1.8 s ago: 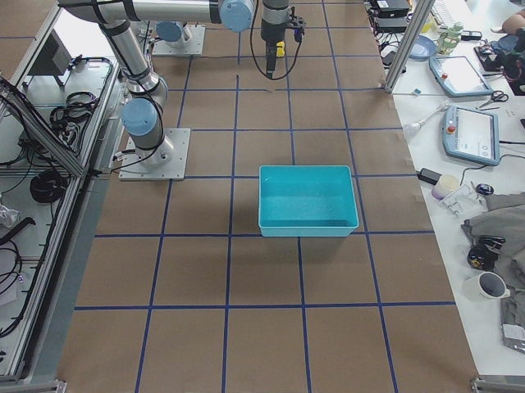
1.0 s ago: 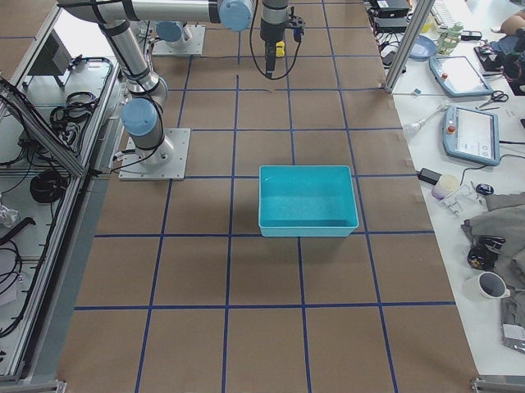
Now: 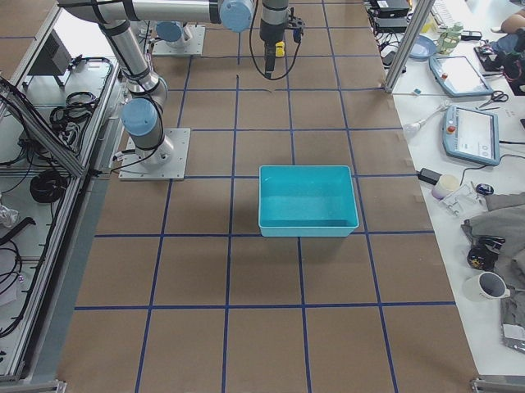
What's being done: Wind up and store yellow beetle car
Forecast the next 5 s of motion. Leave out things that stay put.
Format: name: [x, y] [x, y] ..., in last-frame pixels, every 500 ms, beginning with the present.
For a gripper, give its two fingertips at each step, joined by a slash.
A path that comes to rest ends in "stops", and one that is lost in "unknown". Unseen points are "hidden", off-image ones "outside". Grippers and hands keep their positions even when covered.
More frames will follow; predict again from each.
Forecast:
robot's left gripper: outside outside outside outside [283, 11]/[270, 16] [284, 31]/[268, 32] [290, 39]/[274, 39] [291, 43]/[275, 43] [291, 45]/[276, 45] [289, 47]/[275, 47] [287, 49]/[278, 49]

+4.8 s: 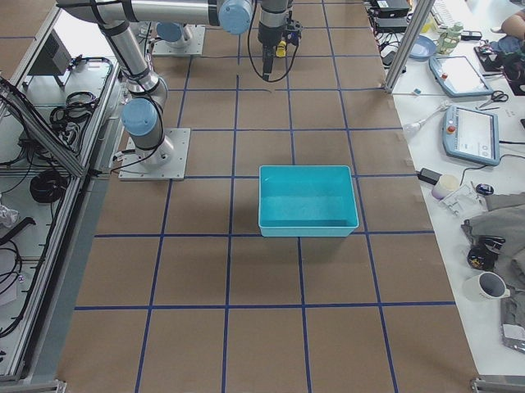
yellow beetle toy car: [281, 49] [281, 48] [281, 43] [281, 39] hidden hidden hidden hidden [288, 87] [295, 122] [302, 156]
robot's left gripper: [287, 49]/[278, 49] [287, 49]/[279, 48] [286, 43]/[278, 43] [286, 38]/[278, 38] [285, 37]/[277, 37] [284, 35]/[276, 35] [284, 34]/[275, 34] [288, 31]/[274, 31] [292, 29]/[277, 30] [300, 17]/[284, 21] outside/[285, 5]
robot's right gripper: [266, 63]/[265, 79] [266, 63]/[265, 79] [266, 63]/[265, 79] [266, 63]/[265, 79] [266, 63]/[265, 79] [266, 63]/[265, 79] [266, 63]/[265, 79] [266, 63]/[265, 79] [266, 63]/[265, 79] [267, 63]/[267, 79] [274, 68]/[280, 84]

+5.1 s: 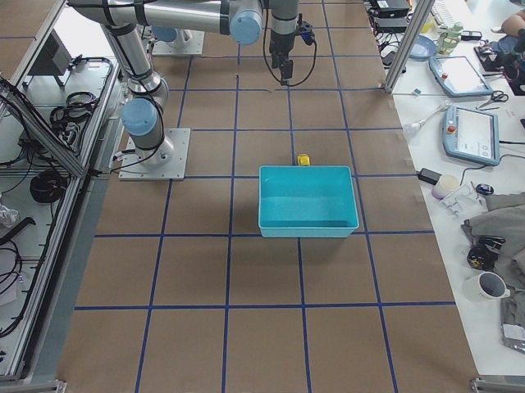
yellow beetle toy car: [304, 163] [304, 163] [304, 163] [304, 163] [304, 163] [305, 162] [306, 160] [312, 149] [319, 138] [312, 165] [307, 189]
robot's left gripper: outside/[285, 1] outside outside outside stops
robot's right gripper: [276, 70]/[285, 86] [285, 93]/[305, 104] [293, 118]/[315, 124] [299, 142]/[321, 147] [299, 154]/[320, 159] [292, 159]/[313, 164] [297, 164]/[307, 166] [306, 151]/[316, 152] [315, 127]/[327, 127] [305, 156]/[318, 158] [300, 186]/[312, 189]

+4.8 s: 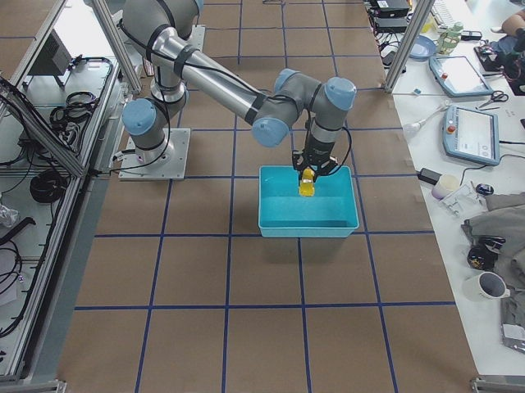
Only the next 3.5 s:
yellow beetle toy car: [307, 183] [307, 200] [306, 203] stops
robot's right gripper: [300, 178]/[312, 181] [301, 197]/[313, 199] [299, 200]/[311, 203] [298, 184]/[322, 190] [290, 146]/[308, 164] [292, 110]/[296, 132] [292, 77]/[290, 96] [284, 54]/[281, 71]

